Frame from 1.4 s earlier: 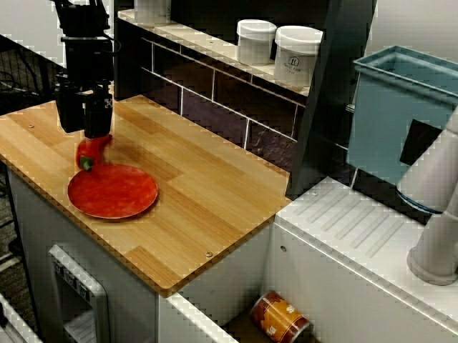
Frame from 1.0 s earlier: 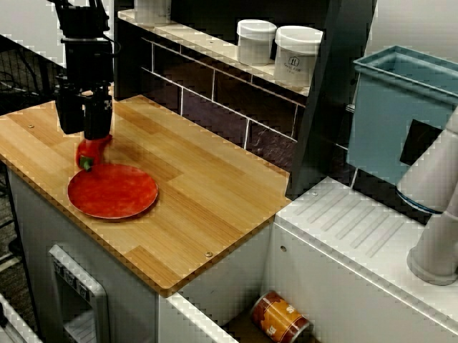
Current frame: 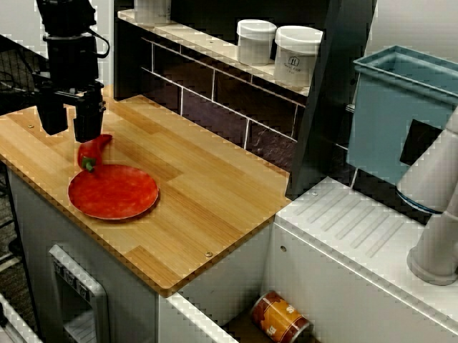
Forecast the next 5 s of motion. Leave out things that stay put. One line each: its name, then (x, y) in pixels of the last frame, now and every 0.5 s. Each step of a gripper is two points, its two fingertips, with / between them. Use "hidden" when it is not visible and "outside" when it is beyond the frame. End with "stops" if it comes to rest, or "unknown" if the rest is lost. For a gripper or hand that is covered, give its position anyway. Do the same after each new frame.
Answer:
red chili pepper: (92, 152) (89, 152) (86, 152) (84, 152) (81, 143) (80, 131) (103, 148) (119, 184) (99, 176) (116, 182) (118, 184)
black robot gripper: (55, 131)/(88, 139) (57, 140)/(92, 144) (60, 149)/(97, 150) (63, 155)/(100, 154) (67, 145)/(97, 146) (73, 128)/(98, 135) (100, 145)/(123, 154) (113, 178)/(136, 187) (81, 152)/(112, 159) (54, 91)/(84, 91) (39, 71)/(66, 71)

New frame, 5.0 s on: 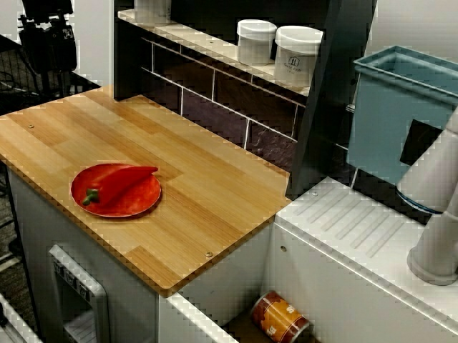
red chili pepper: (118, 184) (118, 184) (118, 184) (116, 184) (114, 185) (112, 185) (112, 181) (94, 116) (63, 93) (58, 119) (66, 139)
black robot gripper: (39, 71)/(66, 71) (60, 93)/(82, 99) (80, 114)/(97, 127) (88, 137)/(106, 154) (88, 162)/(110, 180) (88, 182)/(112, 200) (91, 182)/(109, 194) (71, 119)/(90, 129) (43, 99)/(61, 106) (40, 121)/(58, 130) (47, 125)/(68, 134)

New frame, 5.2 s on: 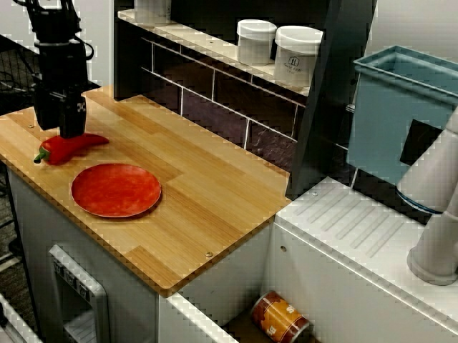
red chili pepper: (69, 147) (69, 147) (69, 147) (71, 148) (75, 149) (86, 140) (99, 145) (114, 173) (112, 186) stops
black robot gripper: (50, 127)/(72, 136) (49, 130)/(72, 138) (49, 132)/(72, 141) (48, 141)/(70, 152) (47, 155)/(65, 168) (57, 145)/(73, 156) (69, 150)/(82, 162) (85, 173)/(96, 187) (84, 176)/(97, 194) (90, 176)/(102, 194) (96, 175)/(106, 195)

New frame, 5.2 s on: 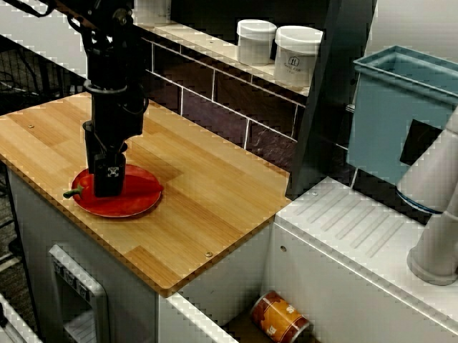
red chili pepper: (112, 186) (111, 186) (102, 182) (93, 132) (72, 92) (69, 124) (68, 143) (68, 150) stops
black robot gripper: (98, 175)/(108, 195) (88, 187)/(100, 210) (83, 184)/(94, 200) (74, 136)/(86, 148) (54, 99)/(67, 108) (50, 122)/(67, 133) (52, 131)/(69, 142) (44, 117)/(61, 126) (30, 93)/(47, 101) (43, 108)/(53, 120) (52, 127)/(60, 141)

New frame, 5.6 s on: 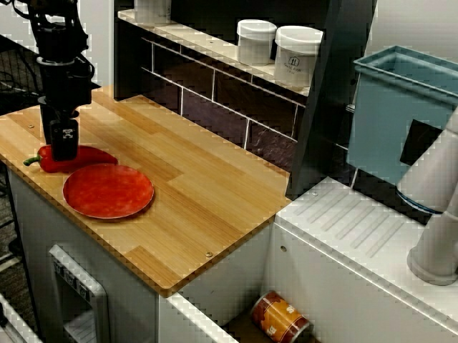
red chili pepper: (71, 158) (69, 142) (67, 127) (82, 123) (110, 127) (131, 136) (149, 148) (155, 155) (160, 164) (155, 169) (153, 171)
black robot gripper: (56, 144)/(65, 159) (52, 131)/(62, 144) (49, 119)/(60, 130) (64, 117)/(75, 126) (92, 121)/(101, 131) (118, 129)/(120, 140) (143, 140)/(135, 151) (152, 147)/(139, 157) (157, 156)/(142, 166) (151, 152)/(132, 168) (142, 140)/(122, 156)

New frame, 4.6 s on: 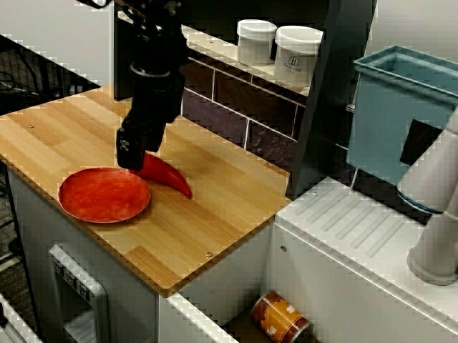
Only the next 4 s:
red chili pepper: (155, 170) (153, 171) (152, 171) (152, 171) (153, 168) (155, 161) (152, 156) (122, 143) (96, 149)
black robot gripper: (150, 152)/(130, 169) (140, 137)/(121, 153) (149, 131)/(130, 150) (158, 150)/(140, 169) (161, 158)/(145, 176) (158, 156)/(146, 170) (153, 153)/(142, 164) (122, 141)/(113, 153) (95, 145)/(89, 159)

